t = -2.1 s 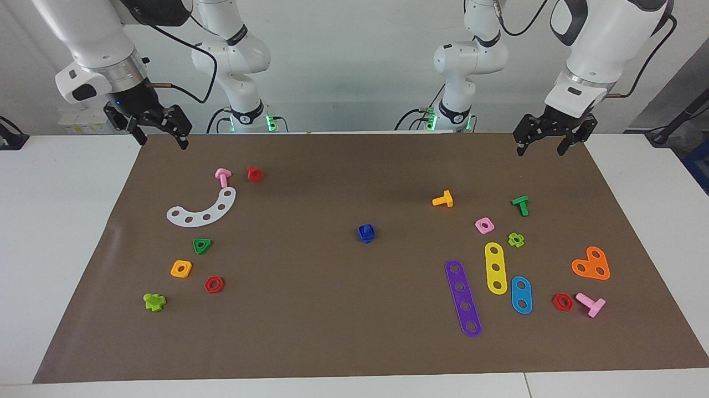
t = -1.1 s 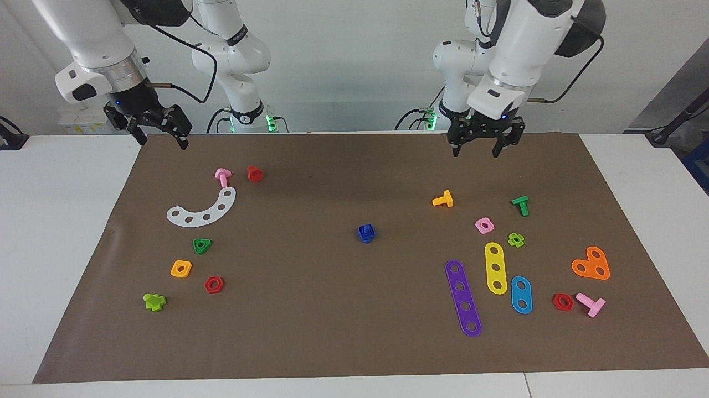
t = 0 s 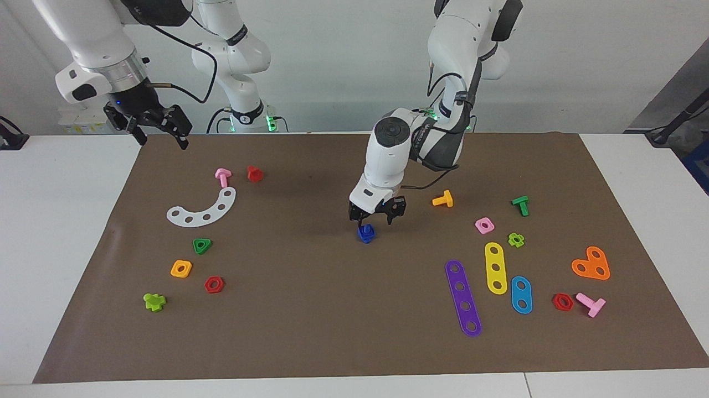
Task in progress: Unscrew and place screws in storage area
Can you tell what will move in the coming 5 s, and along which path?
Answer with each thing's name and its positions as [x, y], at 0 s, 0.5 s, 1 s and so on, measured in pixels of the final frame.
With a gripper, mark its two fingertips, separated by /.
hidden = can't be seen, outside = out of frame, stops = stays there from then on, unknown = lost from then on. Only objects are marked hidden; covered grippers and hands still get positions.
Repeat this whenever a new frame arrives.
blue square nut: [367, 231] [367, 231] [367, 231] [367, 231] [367, 231] [367, 231] [368, 230] [368, 229] [372, 225] [390, 234] [423, 243]
robot's left gripper: [360, 227]/[387, 224] [358, 233]/[382, 230] [356, 233]/[379, 230] [357, 234]/[378, 231] [358, 234]/[377, 231] [359, 234]/[376, 232] [359, 233]/[374, 232] [359, 232]/[374, 230] [362, 226]/[377, 223] [381, 234]/[397, 231] [425, 244]/[441, 243]

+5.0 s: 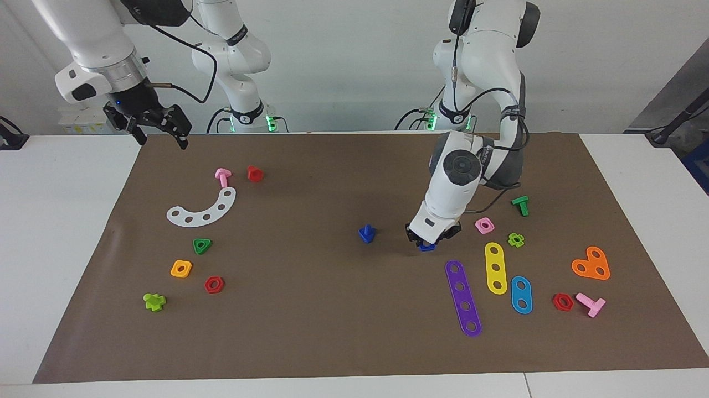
blue square nut: [427, 244] [453, 241] stops
blue screw: [367, 234] [367, 234] [367, 234] [367, 234] [367, 234] [367, 234] [367, 234] [367, 234] [361, 235] [286, 238] [240, 243]
robot's left gripper: [428, 244]/[444, 243] [447, 239]/[462, 241] [443, 234]/[469, 237] [466, 218]/[496, 221] [526, 189]/[558, 189] [538, 166]/[576, 165] [524, 165]/[562, 163] [520, 163]/[557, 161] stops
robot's right gripper: [145, 143]/[184, 146] [213, 163]/[252, 162] [318, 205]/[352, 205] [351, 225]/[382, 223] [364, 232]/[383, 230] [361, 231]/[378, 230] [363, 232]/[376, 231] [362, 233]/[371, 232] [363, 234]/[369, 233] [277, 236]/[284, 236] [229, 244]/[235, 244]

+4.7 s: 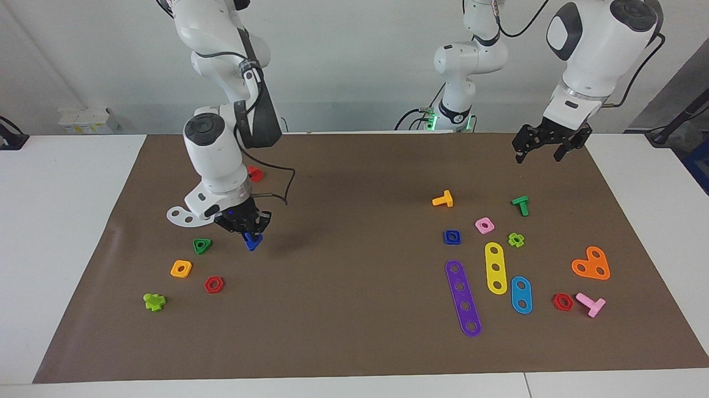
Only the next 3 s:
blue screw: [251, 240] [231, 245] stops
robot's right gripper: [246, 239]/[253, 239] [226, 243]/[232, 243] [207, 244]/[234, 244] [166, 203]/[202, 207] [137, 138]/[177, 144] [143, 142]/[183, 146] [143, 140]/[184, 144]

